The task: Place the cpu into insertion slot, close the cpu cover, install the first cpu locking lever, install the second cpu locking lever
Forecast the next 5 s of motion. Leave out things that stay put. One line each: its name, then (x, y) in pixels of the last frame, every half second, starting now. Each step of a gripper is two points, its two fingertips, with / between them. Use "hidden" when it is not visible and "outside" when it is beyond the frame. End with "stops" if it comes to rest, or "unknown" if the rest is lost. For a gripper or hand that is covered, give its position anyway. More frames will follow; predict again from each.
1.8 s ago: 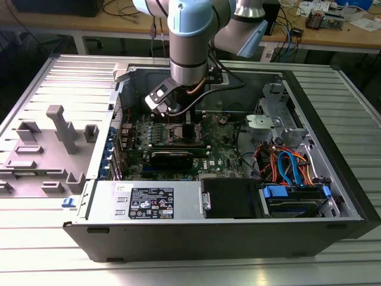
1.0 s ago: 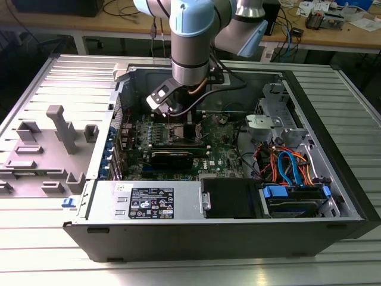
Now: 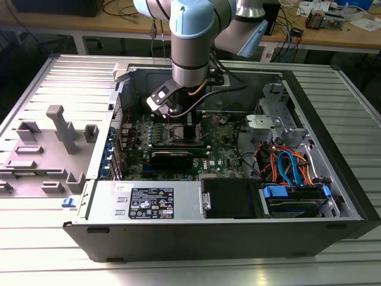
gripper: (188, 141)/(188, 127) (188, 141)/(188, 127) (188, 141)/(188, 126) (188, 139)/(187, 123) (186, 134)/(186, 123) (186, 131)/(185, 126) stops

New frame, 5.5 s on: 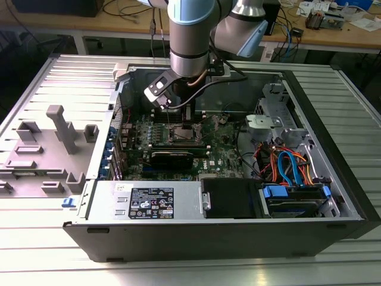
gripper: (187, 128)/(187, 128) (187, 128)/(187, 128) (188, 128)/(188, 128) (189, 128)/(189, 128) (189, 128)/(189, 128) (189, 127)/(189, 127) (192, 127)/(192, 127) (194, 127)/(194, 127) stops

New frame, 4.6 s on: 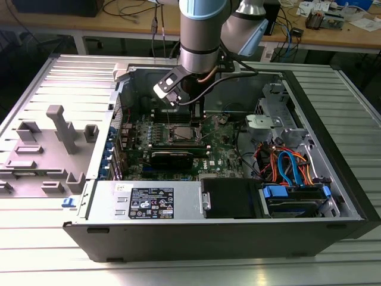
gripper: (195, 126)/(195, 125) (195, 126)/(195, 125) (197, 126)/(197, 125) (197, 123)/(197, 123) (202, 123)/(202, 123) (204, 120)/(204, 120) (204, 117)/(204, 117) (204, 117)/(204, 117) (204, 117)/(204, 117) (207, 117)/(207, 117) (211, 117)/(211, 117)

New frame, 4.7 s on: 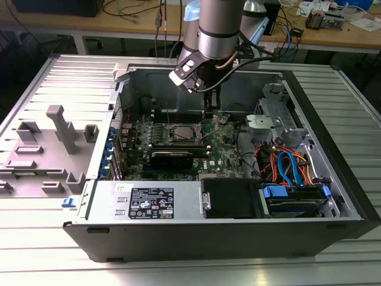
gripper: (208, 117)/(208, 117) (214, 117)/(214, 117) (221, 117)/(221, 117) (227, 117)/(227, 117) (227, 117)/(227, 117) (227, 118)/(227, 118) (226, 121)/(226, 121) (223, 121)/(223, 121) stops

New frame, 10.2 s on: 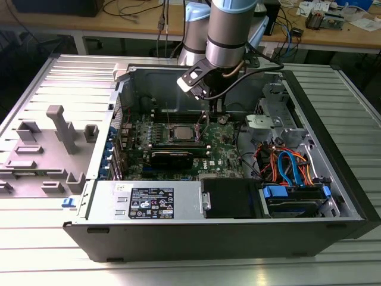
metal CPU socket cover: (202, 124) (202, 124) (202, 124) (202, 124) (201, 124) (200, 124) (200, 123) (197, 125) (194, 127) (190, 129) (186, 131)
gripper: (212, 121)/(212, 120) (212, 121)/(212, 121) (211, 121)/(211, 121) (211, 121)/(211, 121) (209, 121)/(209, 121) (208, 121)/(208, 121) (207, 121)/(207, 121) (206, 121)/(206, 121) (205, 121)/(205, 121) (203, 121)/(203, 121) (200, 121)/(200, 121)

